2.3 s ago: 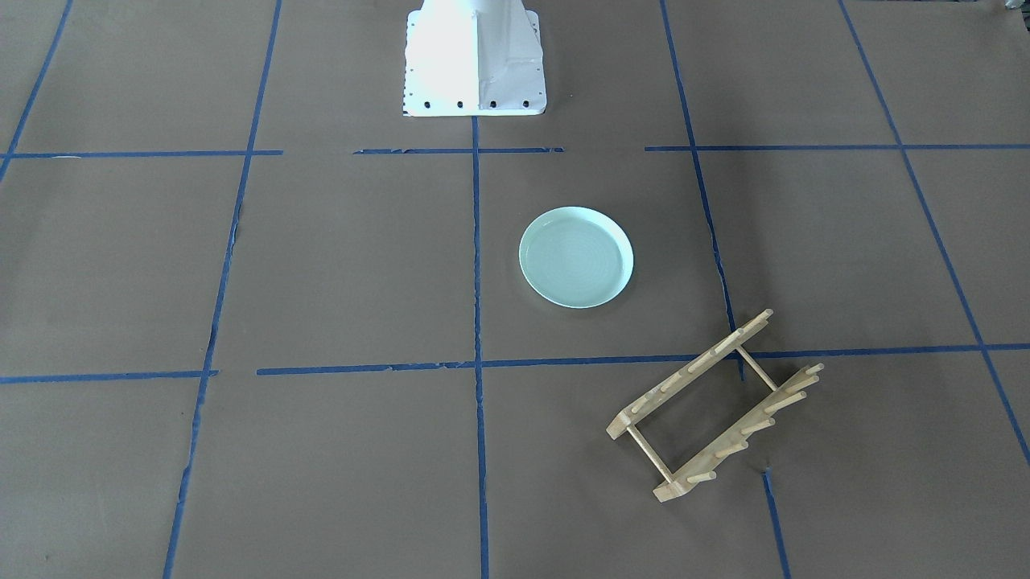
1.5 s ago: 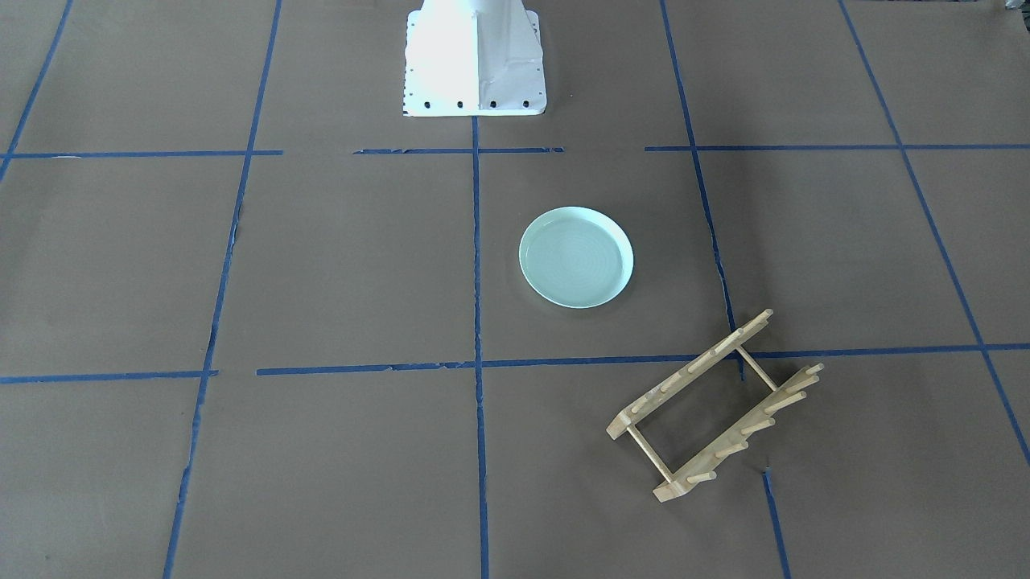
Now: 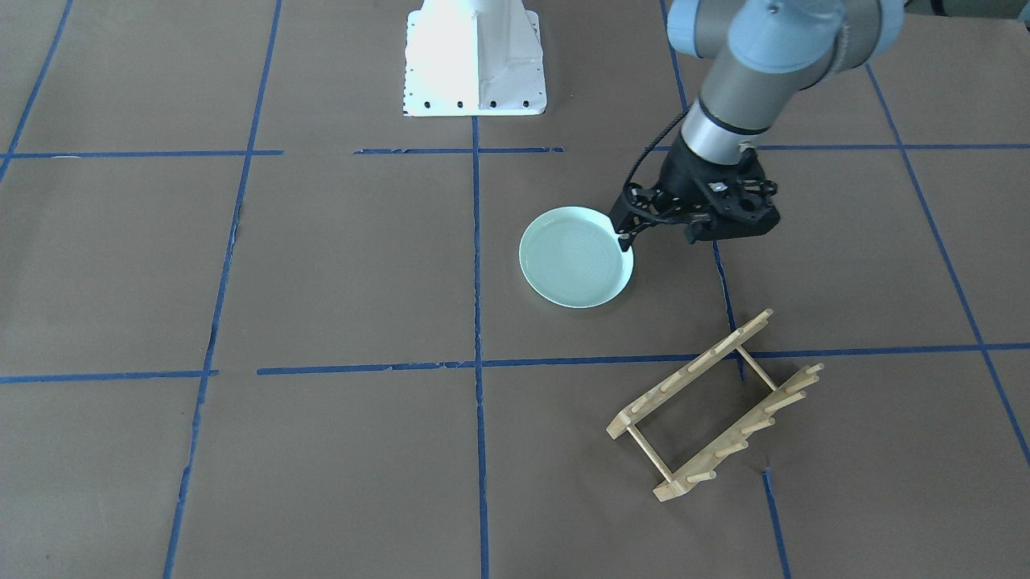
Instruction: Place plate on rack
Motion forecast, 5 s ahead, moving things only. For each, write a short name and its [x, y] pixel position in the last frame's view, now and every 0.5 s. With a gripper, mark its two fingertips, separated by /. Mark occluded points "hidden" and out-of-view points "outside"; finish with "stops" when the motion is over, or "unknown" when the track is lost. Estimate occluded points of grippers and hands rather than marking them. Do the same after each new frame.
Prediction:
pale green plate: [576, 257] [576, 257] [576, 257] [576, 257] [576, 257] [579, 258] [584, 260] [578, 257] [561, 252] [547, 251] [589, 283]
robot's left gripper: [689, 242]/[629, 247] [582, 242]/[523, 252] [550, 238]/[496, 244] [553, 244]/[500, 262] [548, 275]/[506, 292] [553, 276]/[516, 290] [549, 276]/[524, 284] [533, 276]/[532, 277] [498, 242]/[497, 242] [474, 225]/[473, 225] [565, 247]/[563, 247]

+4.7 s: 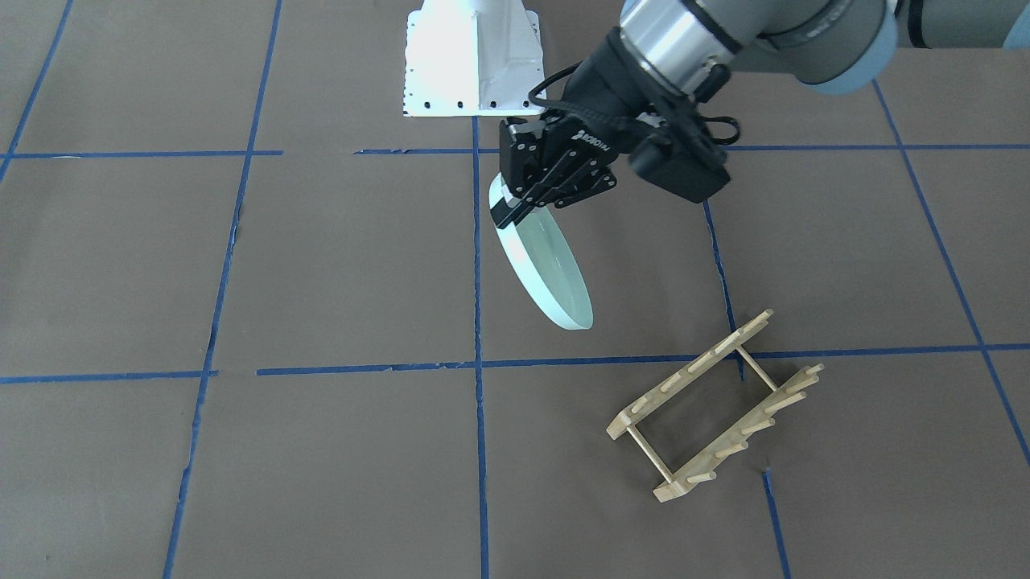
pale green plate: [541, 251] [633, 313] [717, 371] [720, 395] [724, 418] [714, 414] [704, 415] [699, 418] [696, 421] stops
robot's left gripper: [500, 224]/[498, 223] [635, 300]/[633, 299] [725, 348]/[724, 347] [760, 381]/[760, 381] [734, 403]/[734, 403] [717, 403]/[717, 403] [705, 402]/[705, 402] [708, 405]/[705, 405] [728, 370]/[702, 371] [837, 330]/[778, 332] outside/[980, 286]

